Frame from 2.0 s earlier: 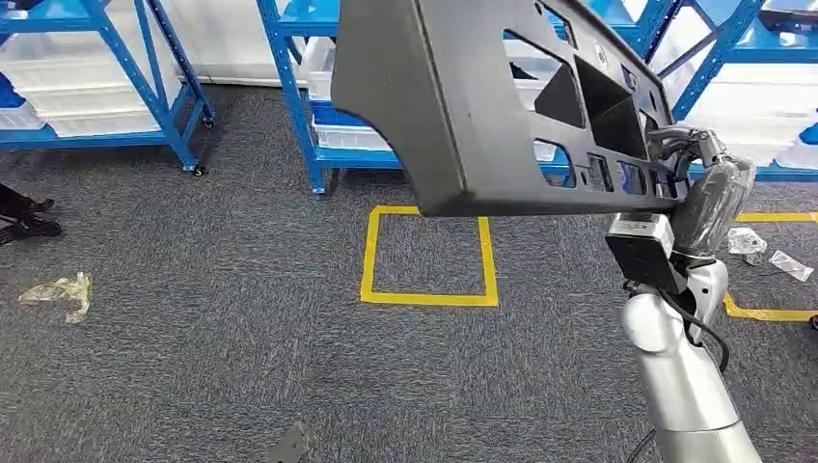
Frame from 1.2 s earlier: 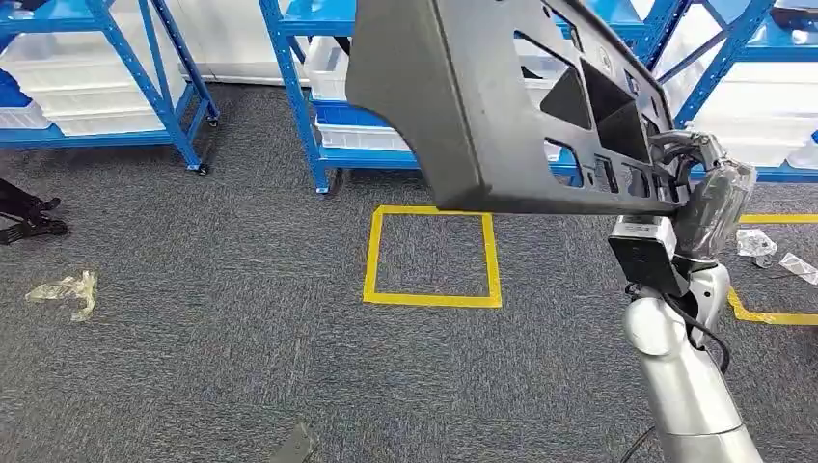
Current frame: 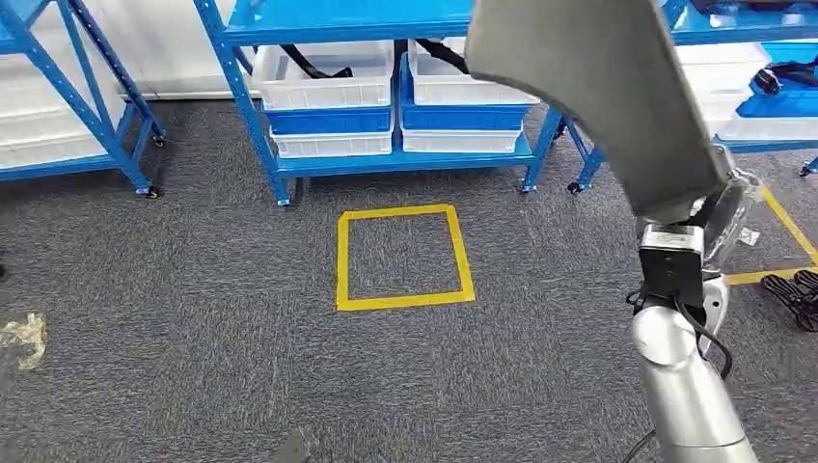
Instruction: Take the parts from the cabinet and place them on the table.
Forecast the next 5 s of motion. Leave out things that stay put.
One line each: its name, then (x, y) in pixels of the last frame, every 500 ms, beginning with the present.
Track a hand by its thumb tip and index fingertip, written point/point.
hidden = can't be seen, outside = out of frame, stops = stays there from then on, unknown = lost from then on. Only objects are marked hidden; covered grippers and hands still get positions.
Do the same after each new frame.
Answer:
black plastic panel: (613, 87) (681, 97) (729, 113) (747, 141) (762, 170) (766, 178) (770, 188) (777, 202) (777, 202) (777, 198) (777, 195)
right robot hand: (677, 189)/(675, 151) (679, 185)/(700, 153) (683, 188)/(726, 165) (690, 205)/(749, 194) (697, 222)/(759, 216) (700, 233)/(763, 228) (709, 240)/(769, 236) (726, 243)/(782, 243) stops
standing person's hand: outside outside outside outside outside outside outside (709, 52)/(699, 66) (608, 33)/(602, 46) (523, 17)/(518, 30) (448, 10)/(445, 24)

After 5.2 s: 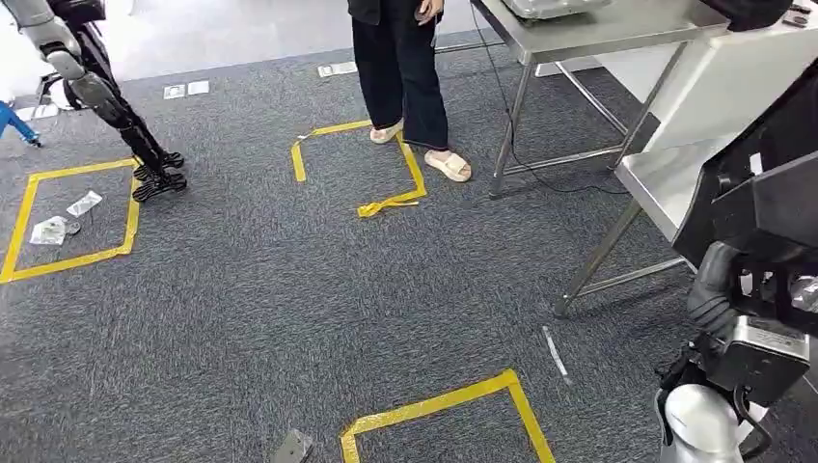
black plastic panel: (777, 194) (775, 194) (772, 194) (774, 192) (772, 193) (774, 190) (771, 162) (729, 143) (660, 143) (601, 147) (586, 158)
right robot hand: (723, 247)/(780, 240) (725, 247)/(777, 240) (721, 247)/(776, 239) (723, 247)/(777, 239) (721, 247)/(775, 239) (717, 249)/(771, 237) (718, 252)/(760, 236) (712, 254)/(738, 230) (698, 255)/(712, 221) (687, 257)/(689, 215) (684, 258)/(681, 218)
standing person's hand: (421, 10)/(419, 24) (335, 12)/(336, 26) (256, 22)/(260, 36) (169, 38)/(176, 52) (92, 55)/(101, 72) outside outside outside outside outside outside

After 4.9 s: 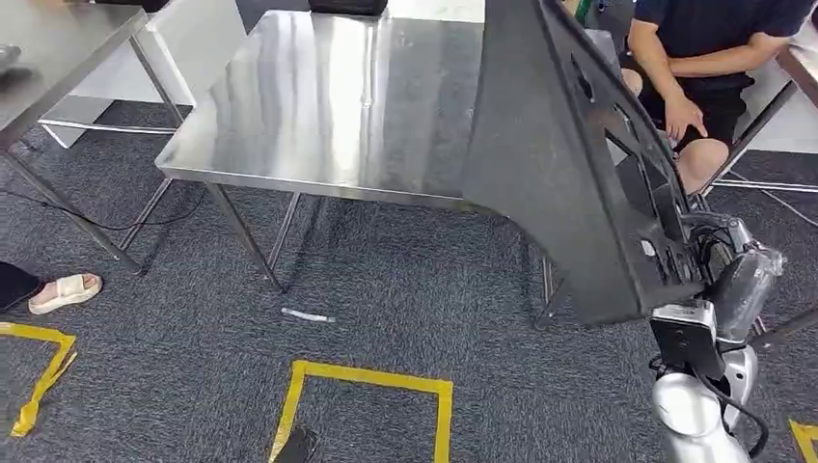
black plastic panel: (584, 164) (596, 136) (562, 143) (569, 138) (505, 151) (372, 167) (305, 198) (282, 220) (269, 234) (258, 250) (302, 187)
right robot hand: (686, 261)/(684, 220) (675, 248)/(672, 211) (665, 252)/(656, 217) (665, 250)/(656, 214) (628, 236)/(620, 202) (542, 201)/(531, 171) (473, 185)/(460, 154) (413, 191)/(397, 160) (372, 202)/(353, 174) (341, 215)/(322, 190) (377, 188)/(361, 162)
seated person's hand: (700, 118)/(706, 136) (660, 120)/(666, 139) (674, 139)/(681, 160) (658, 139)/(666, 160) (649, 139)/(657, 160) stops

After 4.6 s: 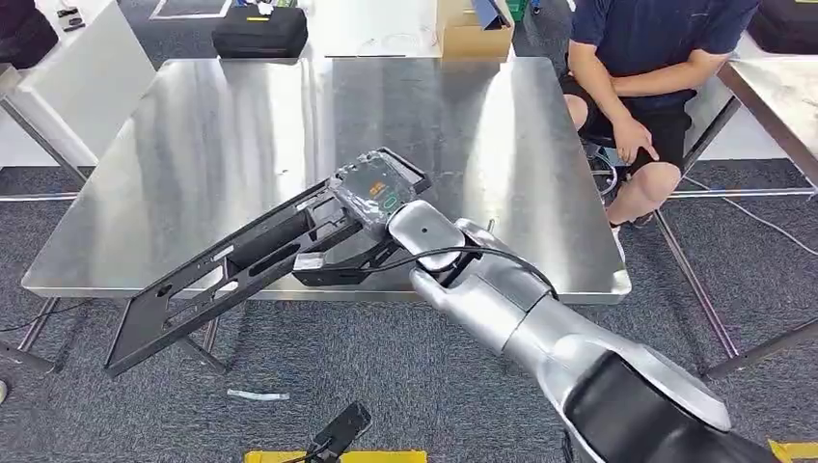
black plastic panel: (256, 253) (313, 170) (371, 87) (405, 45) (423, 31) (427, 25) (434, 30) (425, 31) (423, 32) (404, 61) (357, 127)
right robot hand: (335, 217)/(316, 193) (387, 181)/(373, 154) (439, 145)/(430, 115) (468, 121)/(462, 90) (481, 104)/(478, 73) (486, 96)/(485, 64) (494, 99)/(491, 67) (491, 101)/(488, 70) (489, 101)/(486, 71) (470, 116)/(466, 86) (429, 147)/(419, 118)
seated person's hand: (649, 139)/(657, 160) (649, 139)/(657, 160) (649, 139)/(658, 160) (650, 139)/(658, 160) (650, 139)/(658, 160) (651, 142)/(658, 162) (655, 140)/(662, 160) (651, 148)/(658, 168) (656, 156)/(664, 176) stops

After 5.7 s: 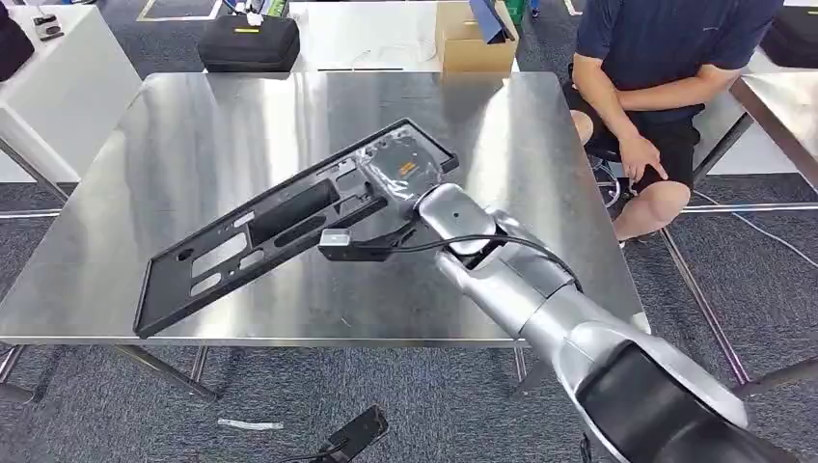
black plastic panel: (291, 219) (331, 218) (372, 218) (412, 217) (415, 216) (426, 209) (451, 194) (473, 199) (482, 216) stops
right robot hand: (371, 191)/(354, 162) (403, 201)/(391, 174) (435, 212)/(428, 186) (468, 223)/(465, 198) (471, 221)/(469, 196) (484, 208)/(487, 180) (504, 180)/(524, 142) (508, 163)/(543, 114) (509, 160)/(544, 112) (521, 143)/(554, 90) outside

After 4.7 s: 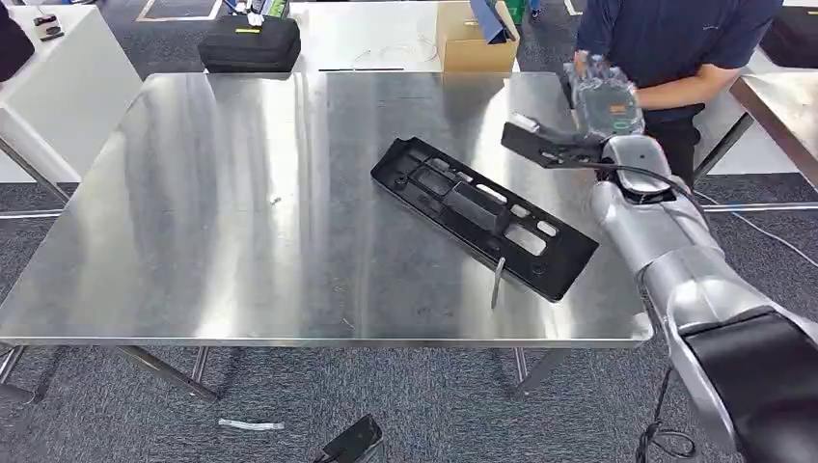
black plastic panel: (484, 216) (487, 217) (489, 219) (491, 221) (483, 223) (464, 219) (484, 212) (492, 201) (504, 182) (496, 160) (513, 141)
seated person's hand: (658, 157)/(666, 178) (660, 156)/(667, 176) (662, 159)/(670, 180) (663, 159)/(671, 180) (659, 164)/(667, 185) (647, 161)/(655, 180) (654, 161)/(662, 181) (657, 155)/(665, 176) (662, 144)/(670, 165) (654, 129)/(661, 149) (662, 119)/(667, 138)

